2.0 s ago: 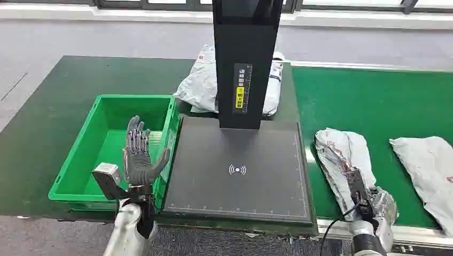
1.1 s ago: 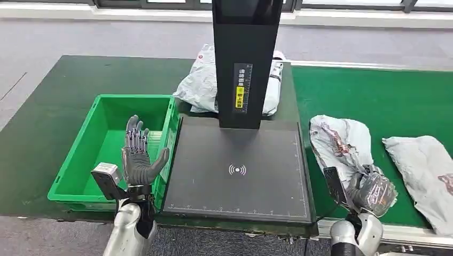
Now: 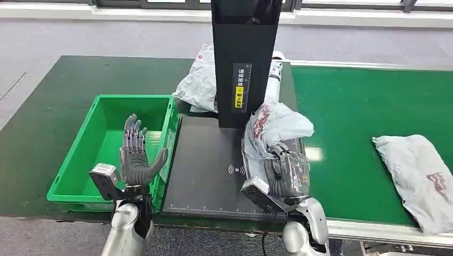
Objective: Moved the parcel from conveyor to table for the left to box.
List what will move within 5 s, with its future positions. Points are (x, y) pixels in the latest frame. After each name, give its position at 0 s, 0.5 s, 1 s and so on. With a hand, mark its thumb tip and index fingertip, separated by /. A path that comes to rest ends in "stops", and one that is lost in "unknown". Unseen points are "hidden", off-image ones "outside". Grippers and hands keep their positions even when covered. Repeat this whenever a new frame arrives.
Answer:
grey mailer bag with red print: (275, 145) (233, 170) (218, 180) (224, 180) (227, 182) (229, 184) (230, 182) (230, 179) (217, 156) (184, 101) (150, 99)
pale mailer bag with faded red print: (417, 180) (413, 180) (409, 180) (406, 180) (402, 180) (398, 180) (394, 180) (390, 180) (385, 180) (381, 180) (376, 179)
large white mailer bag with red and black print: hidden hidden hidden hidden hidden hidden hidden hidden (450, 141) (449, 144) (448, 151)
left robot hand: (166, 149)/(145, 128) (167, 150)/(147, 130) (165, 150)/(145, 129) (199, 169)/(178, 131) (224, 188)/(216, 149) (231, 192)/(226, 155) (233, 187)/(229, 157) (234, 181)/(230, 158) (222, 153)/(216, 137) (188, 93)/(178, 83) (149, 87)/(138, 76)
right robot hand: (268, 158)/(276, 145) (251, 174)/(256, 149) (251, 173)/(267, 137) (291, 154)/(346, 125) (307, 148)/(378, 124) (309, 148)/(382, 125) (308, 148)/(382, 125) stops

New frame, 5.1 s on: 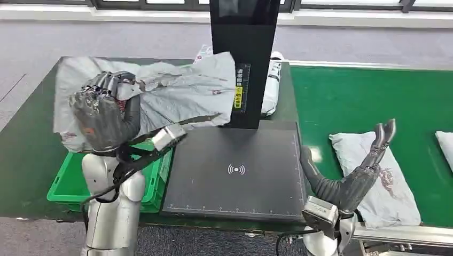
grey mailer bag with red print: (144, 99) (126, 114) (108, 129) (120, 130) (138, 127) (132, 129) (126, 131) (121, 133) (117, 134) (113, 136) (113, 141)
pale mailer bag with faded red print: (375, 179) (370, 179) (365, 178) (361, 178) (356, 178) (351, 177) (346, 176) (342, 176) (338, 176) (334, 175) (332, 175)
large white mailer bag with red and black print: (447, 152) (446, 156) (445, 159) (443, 163) (442, 166) (440, 168) (439, 171) (437, 173) (435, 174) (433, 175) (431, 175)
left robot hand: (141, 86)/(130, 75) (126, 98)/(116, 88) (111, 111)/(102, 101) (113, 112)/(87, 95) (119, 110)/(71, 85) (113, 111)/(63, 85) (107, 112)/(55, 85) (101, 113)/(47, 86) (92, 113)/(37, 87) (91, 114)/(39, 89) (122, 121)/(90, 91)
right robot hand: (304, 148)/(379, 124) (302, 149)/(375, 126) (300, 151)/(370, 128) (299, 152)/(367, 129) (299, 153)/(365, 129) (303, 156)/(367, 133) (308, 159)/(370, 136) (311, 161)/(372, 139) (311, 162)/(368, 139) (313, 163)/(369, 140) (328, 167)/(386, 147)

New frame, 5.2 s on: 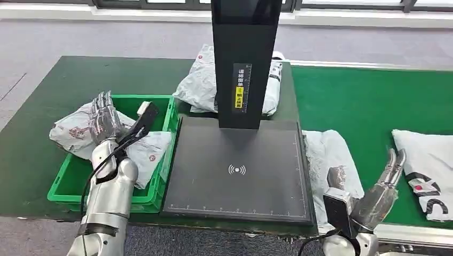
grey mailer bag with red print: (113, 144) (116, 145) (119, 146) (124, 146) (133, 142) (139, 138) (143, 136) stops
large white mailer bag with red and black print: (430, 175) (428, 175) (426, 175) (424, 175) (422, 174) (419, 174) (416, 174) (413, 174) (410, 174) (406, 174) (403, 173)
left robot hand: (134, 124)/(110, 92) (131, 124)/(103, 87) (128, 124)/(96, 83) (128, 123)/(94, 79) (136, 118)/(112, 76) (144, 116)/(129, 72) (146, 119)/(143, 72) (143, 122)/(144, 85) (137, 123)/(130, 100) (119, 112)/(98, 74) (108, 106)/(78, 58)
right robot hand: (334, 168)/(392, 150) (336, 170)/(396, 152) (339, 172)/(400, 154) (341, 174)/(403, 157) (343, 177)/(405, 160) (349, 181)/(411, 166) (356, 185)/(422, 173) (361, 188)/(428, 178) (365, 191)/(433, 182) (368, 194)/(436, 184) (371, 194)/(435, 182)

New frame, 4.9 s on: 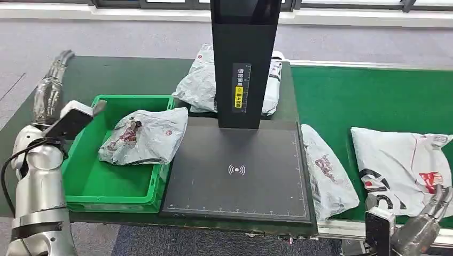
large white mailer bag with red and black print: (403, 173) (400, 173) (396, 172) (392, 172) (387, 171) (380, 170) (379, 171) (348, 167) (303, 136) (290, 129) (269, 136)
left robot hand: (104, 103)/(72, 53) (124, 122)/(103, 76) (144, 140)/(130, 95) (156, 152)/(145, 104) (158, 155)/(144, 107) (157, 158)/(141, 110) (166, 162)/(151, 117) (187, 161)/(174, 122) (197, 166)/(185, 128) (199, 166)/(186, 129) (196, 169)/(180, 130)
right robot hand: (371, 196)/(439, 186) (372, 186)/(421, 167) (382, 190)/(419, 167) (386, 205)/(424, 188) (372, 200)/(407, 189) (375, 192)/(401, 185) (366, 156)/(377, 147) (333, 124)/(340, 113) (290, 99)/(299, 87) (279, 92)/(289, 81) (256, 98)/(271, 77)

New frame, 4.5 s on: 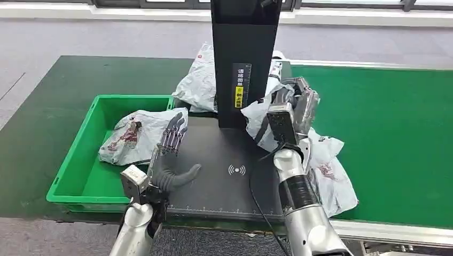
large white mailer bag with red and black print: (290, 129) (269, 136) (249, 144) (232, 150) (231, 151) (231, 151) (231, 152) (230, 153) (229, 153) (228, 153) (224, 139)
left robot hand: (199, 166)/(186, 129) (196, 169)/(180, 130) (193, 172)/(175, 131) (192, 175)/(170, 129) (202, 176)/(175, 121) (223, 164)/(204, 112) (244, 148)/(232, 103) (244, 153)/(230, 120) (242, 154)/(231, 126) (239, 156)/(232, 132) (228, 113)/(225, 99)
right robot hand: (279, 92)/(289, 81) (256, 98)/(271, 77) (234, 104)/(253, 73) (227, 105)/(262, 66) (269, 96)/(355, 60) (289, 103)/(411, 73) (303, 107)/(439, 83) (307, 106)/(435, 82) (304, 106)/(429, 82) (302, 107)/(423, 82) (297, 113)/(415, 87)

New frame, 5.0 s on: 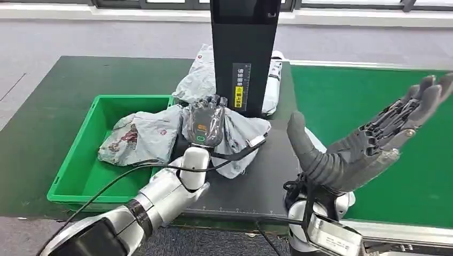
grey mailer bag with red print: (141, 137) (141, 138) (141, 139) (142, 139) (138, 139) (134, 139) (131, 140) (129, 140) stops
large white mailer bag with red and black print: (224, 139) (199, 104) (158, 93) (100, 100) (104, 122) (109, 129) (112, 132) stops
left robot hand: (228, 113)/(225, 99) (185, 67)/(184, 49) (133, 49)/(131, 31) (95, 66)/(91, 53) (118, 92)/(104, 66) (130, 100)/(117, 70) (134, 103)/(127, 72) (135, 102)/(133, 69) (120, 81)/(125, 41) (111, 59)/(117, 14) (132, 72)/(119, 26)
right robot hand: (297, 113)/(415, 87) (297, 114)/(415, 88) (299, 114)/(416, 89) (300, 114)/(416, 91) (300, 116)/(413, 93) (303, 119)/(410, 98) (306, 122)/(408, 103) (309, 123)/(406, 106) (308, 121)/(403, 101) (309, 119)/(400, 97) (320, 133)/(392, 110)

